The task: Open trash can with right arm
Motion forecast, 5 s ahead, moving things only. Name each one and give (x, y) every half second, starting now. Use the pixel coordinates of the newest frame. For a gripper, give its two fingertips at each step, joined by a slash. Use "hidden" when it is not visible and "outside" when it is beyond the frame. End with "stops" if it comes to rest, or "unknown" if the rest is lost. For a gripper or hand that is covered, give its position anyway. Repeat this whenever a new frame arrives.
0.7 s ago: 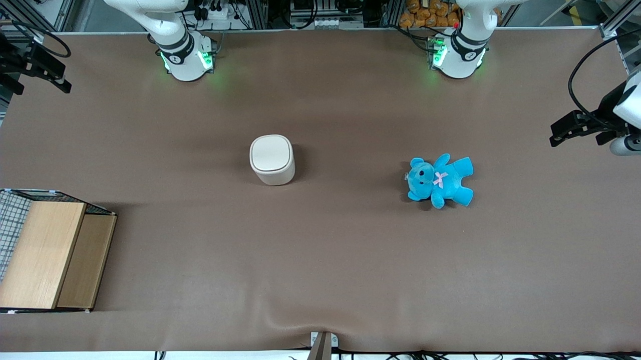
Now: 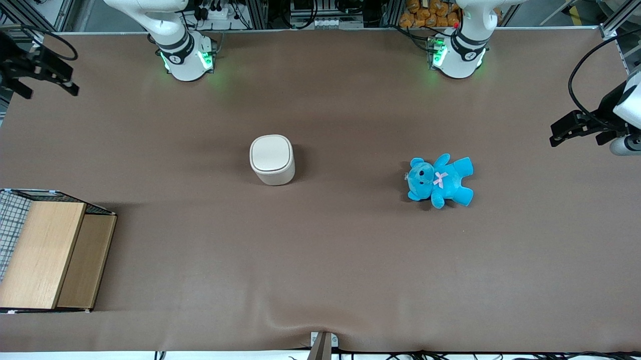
gripper: (34, 96)/(76, 92) (100, 112)/(139, 103) (184, 120)/(209, 116) (230, 132)/(238, 131) (241, 142)/(243, 141) (256, 148)/(256, 148) (256, 151)/(257, 151) (256, 153)/(256, 153) (256, 155)/(256, 154) (254, 155)/(255, 155) (241, 152)/(246, 152)

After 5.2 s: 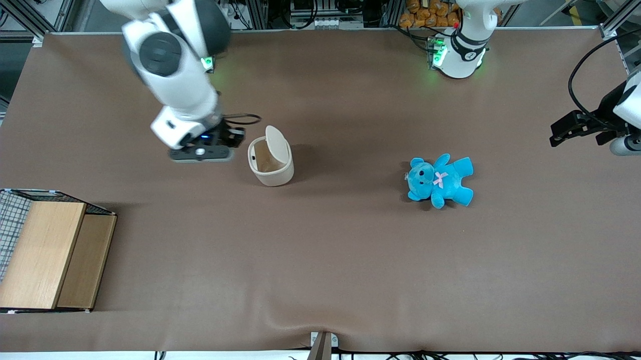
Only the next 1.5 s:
gripper: (221, 151)/(231, 151) (141, 140)/(163, 137) (76, 126)/(117, 125) (53, 120)/(95, 118)

